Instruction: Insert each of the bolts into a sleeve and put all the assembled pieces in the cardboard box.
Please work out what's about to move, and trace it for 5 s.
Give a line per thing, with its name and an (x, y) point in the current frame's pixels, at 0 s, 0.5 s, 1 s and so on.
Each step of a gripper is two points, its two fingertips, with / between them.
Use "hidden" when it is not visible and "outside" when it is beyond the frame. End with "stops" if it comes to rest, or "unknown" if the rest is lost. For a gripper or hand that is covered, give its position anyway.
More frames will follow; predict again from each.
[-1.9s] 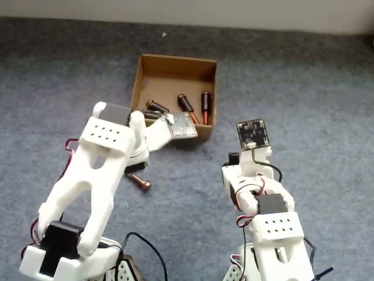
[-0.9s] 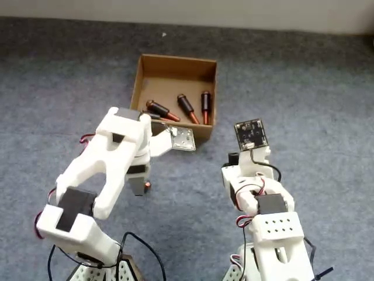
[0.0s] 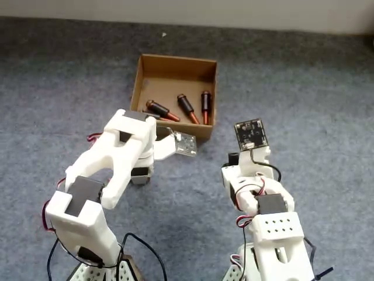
copper bolt: hidden hidden hidden hidden (136, 150) (134, 149) (143, 151) (146, 150) (157, 154) (159, 154) (160, 156)
black sleeve: (234, 162) (234, 162) (234, 162) (235, 161) (231, 158) (218, 159) (199, 167) (177, 169) (166, 171) (164, 172) (167, 170)
left gripper: (138, 177)/(139, 184) (130, 166)/(134, 173) (123, 159)/(129, 165) (126, 156)/(134, 161) (130, 148)/(139, 150) (128, 141)/(138, 141) (135, 140)/(148, 140) (136, 138)/(150, 139) (145, 140)/(161, 144) (147, 140)/(162, 144) (148, 142)/(163, 146)
right gripper: (228, 163)/(240, 162) (228, 163)/(240, 162) (228, 163)/(240, 162) (228, 163)/(240, 162) (224, 159)/(237, 157) (211, 159)/(224, 156) (192, 168)/(204, 163) (170, 172)/(183, 165) (159, 177)/(171, 164) (157, 178)/(168, 165) (160, 175)/(171, 163)

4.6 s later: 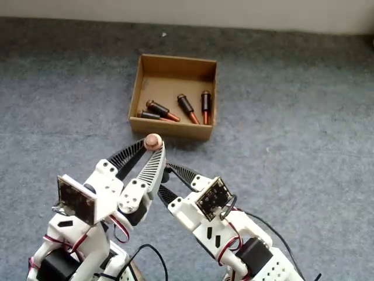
copper bolt: (158, 153) (160, 156) (163, 158) (166, 160) (176, 161) (189, 153) (196, 156) (195, 148) (193, 113) (196, 99) (198, 105)
black sleeve: (164, 173) (167, 170) (168, 170) (169, 168) (176, 163) (188, 153) (196, 156) (195, 148) (193, 113) (195, 98) (198, 105)
left gripper: (147, 139)/(162, 143) (149, 142)/(164, 146) (152, 144)/(167, 148) (150, 141)/(175, 150) (142, 145)/(174, 156) (110, 153)/(128, 158) (96, 161)/(106, 163) (99, 165)/(107, 166) stops
right gripper: (157, 178)/(168, 166) (160, 175)/(171, 163) (161, 175)/(172, 163) (163, 173)/(175, 162) (170, 165)/(182, 155) (181, 153)/(195, 146) (188, 155)/(202, 150) (187, 147)/(202, 141) (184, 115)/(199, 109) (188, 101)/(202, 96) (193, 105)/(206, 101)

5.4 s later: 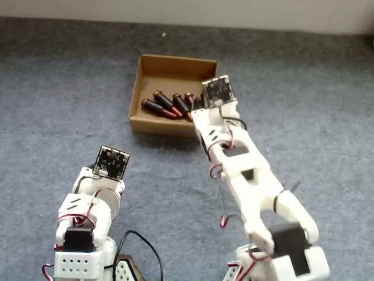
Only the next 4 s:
left gripper: (100, 165)/(108, 167) (100, 165)/(108, 167) (100, 165)/(108, 167) (100, 165)/(108, 167) (100, 165)/(108, 167) (100, 187)/(107, 189) (100, 203)/(107, 205) stops
right gripper: (194, 100)/(209, 95) (201, 107)/(216, 102) (210, 129)/(223, 123) (220, 153)/(228, 150) (224, 171)/(229, 169) (225, 191)/(230, 189) (226, 200)/(231, 198) stops

